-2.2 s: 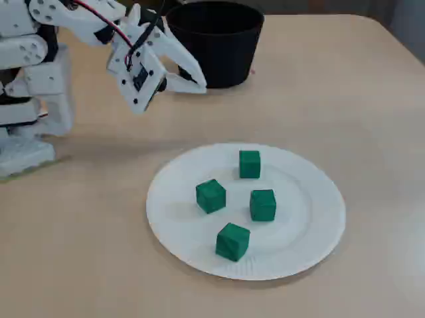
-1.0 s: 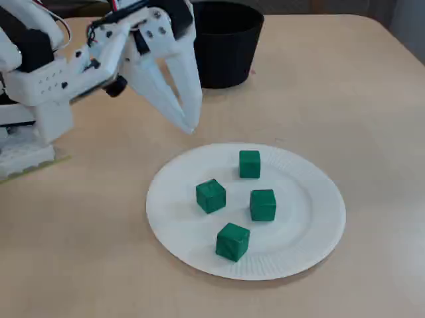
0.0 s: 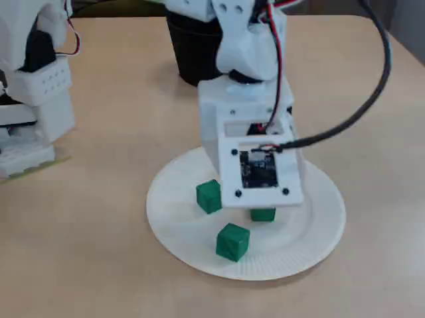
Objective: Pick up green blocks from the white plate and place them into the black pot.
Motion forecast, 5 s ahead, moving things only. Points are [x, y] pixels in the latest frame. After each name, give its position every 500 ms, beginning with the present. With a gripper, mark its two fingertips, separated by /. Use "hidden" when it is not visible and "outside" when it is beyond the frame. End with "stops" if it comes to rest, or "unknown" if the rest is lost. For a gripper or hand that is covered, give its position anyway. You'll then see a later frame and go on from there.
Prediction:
gripper: [236, 194]/[292, 192] [235, 203]/[294, 204] [250, 216]/[267, 217] [313, 103]/[332, 97] outside [231, 6]/outside [229, 23]/[242, 6] [202, 73]/[202, 73] [172, 169]/[188, 175] [188, 209]/[256, 240] [203, 233]/[256, 260]

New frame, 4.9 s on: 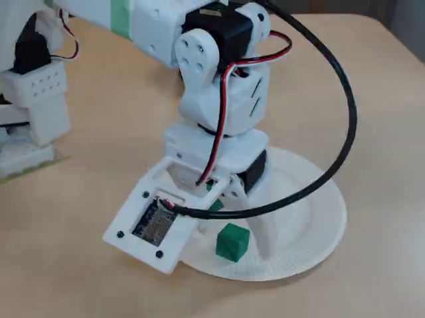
green block: [233, 242] [241, 238] [317, 20] hidden hidden hidden hidden hidden hidden hidden hidden
green block: [211, 196] [211, 196] [211, 196] [211, 196] [211, 196] [211, 196] [211, 196] [211, 196] [211, 196] [216, 196] [264, 149]
gripper: [202, 231]/[259, 259] [234, 241]/[251, 248] [317, 32]/[333, 21] outside outside [222, 4]/outside [194, 86]/[194, 86] [164, 145]/[176, 155] [169, 165]/[207, 201] [194, 189]/[224, 213] [241, 200]/[253, 205]

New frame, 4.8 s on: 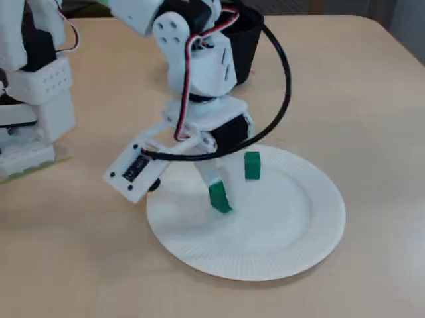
green block: [223, 196] [325, 77] hidden hidden hidden hidden hidden hidden hidden hidden hidden
gripper: [220, 200]/[231, 207] [330, 89]/[344, 80] outside outside outside [218, 0]/outside [239, 22]/[239, 22] [241, 102]/[241, 102] [233, 142]/[270, 132] [235, 153]/[290, 144] [235, 173]/[277, 170]

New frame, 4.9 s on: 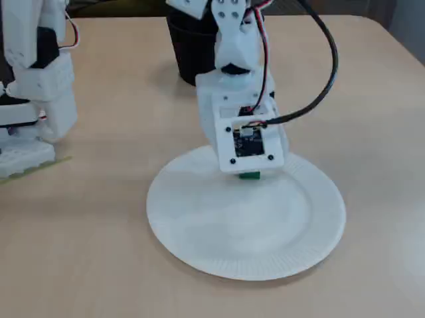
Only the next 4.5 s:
green block: [250, 164] hidden hidden [335, 30] hidden hidden hidden hidden hidden hidden
gripper: [234, 170]/[281, 166] [245, 181]/[260, 180] [266, 176]/[283, 173] outside [226, 7]/outside [219, 18]/outside outside [181, 1]/[181, 1] [166, 104]/[166, 104] [163, 122]/[163, 122]

